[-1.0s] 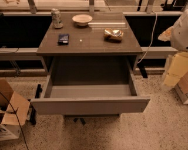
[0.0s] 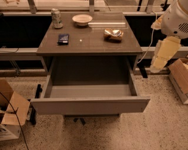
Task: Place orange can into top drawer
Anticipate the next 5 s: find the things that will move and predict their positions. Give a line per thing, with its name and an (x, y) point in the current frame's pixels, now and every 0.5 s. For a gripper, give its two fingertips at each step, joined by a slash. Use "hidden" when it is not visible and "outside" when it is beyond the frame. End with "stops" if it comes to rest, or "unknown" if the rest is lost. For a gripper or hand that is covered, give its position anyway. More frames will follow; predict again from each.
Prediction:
orange can: (113, 35) (113, 35) (113, 35) (113, 35) (113, 35) (113, 35) (113, 35) (113, 35) (112, 34) (112, 32) (114, 30)
robot gripper: (155, 71)/(153, 63) (143, 65)/(143, 57) (130, 52)/(131, 46) (124, 47)/(124, 41) (118, 45)/(119, 38) (113, 42)/(113, 35) (110, 40)/(110, 33) (107, 38)/(108, 30) (108, 37)/(108, 31) (108, 36)/(110, 31) (111, 34)/(111, 29)

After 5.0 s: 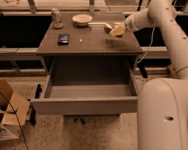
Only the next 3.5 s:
orange can: (114, 30) (116, 33) (115, 48) (111, 62) (108, 64) (104, 75) (102, 80) (101, 82)
robot gripper: (111, 34)/(111, 29) (113, 39)/(114, 33) (113, 54)/(113, 47) (109, 68)/(109, 61) (107, 70)/(107, 63) (103, 80)/(103, 74) (101, 85)/(101, 79) (100, 87)/(100, 81)

